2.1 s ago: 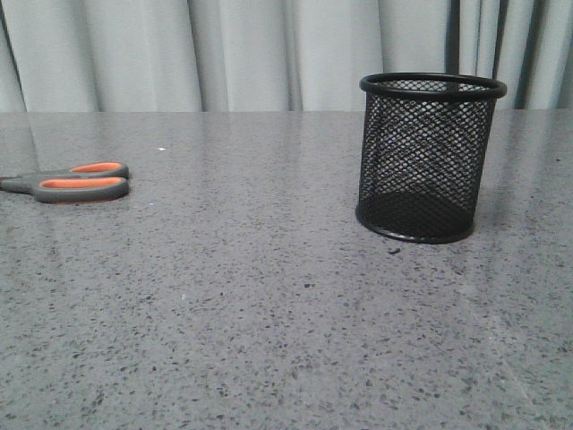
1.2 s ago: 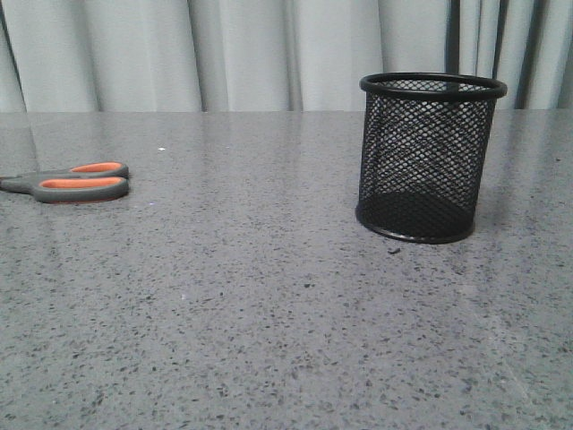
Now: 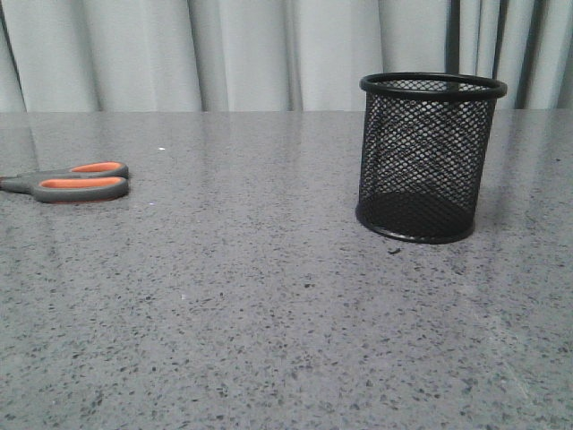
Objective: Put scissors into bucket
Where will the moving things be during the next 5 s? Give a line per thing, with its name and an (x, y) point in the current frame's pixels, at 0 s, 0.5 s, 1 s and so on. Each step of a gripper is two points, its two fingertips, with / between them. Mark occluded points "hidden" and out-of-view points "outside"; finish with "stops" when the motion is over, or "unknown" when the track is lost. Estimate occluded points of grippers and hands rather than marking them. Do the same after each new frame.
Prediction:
robot's left gripper: outside outside outside outside outside outside outside (15, 165)/outside (22, 174)/(4, 189) (21, 180)/(12, 188) (16, 172)/(9, 179)

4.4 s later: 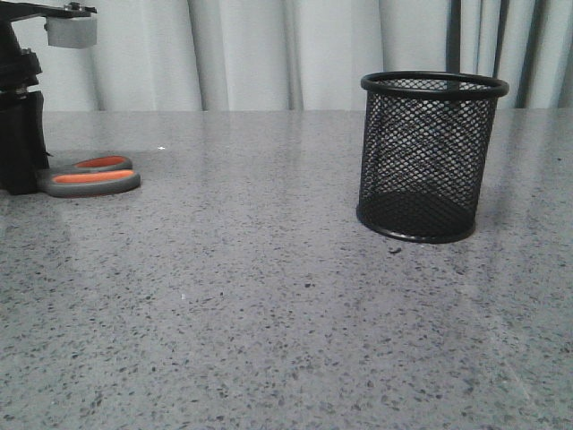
grey and orange scissors: (43, 178) hidden hidden hidden hidden hidden hidden hidden hidden (483, 5) (484, 19)
robot's left gripper: (21, 180)/(10, 189) (21, 178)/(14, 184) outside outside stops

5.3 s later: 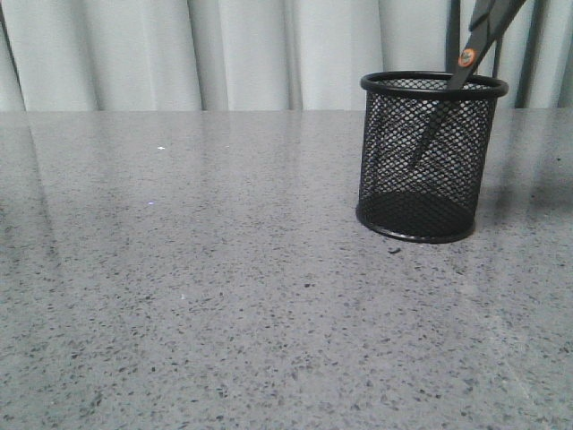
grey and orange scissors: (478, 38) (463, 75) (471, 77) (474, 82) stops

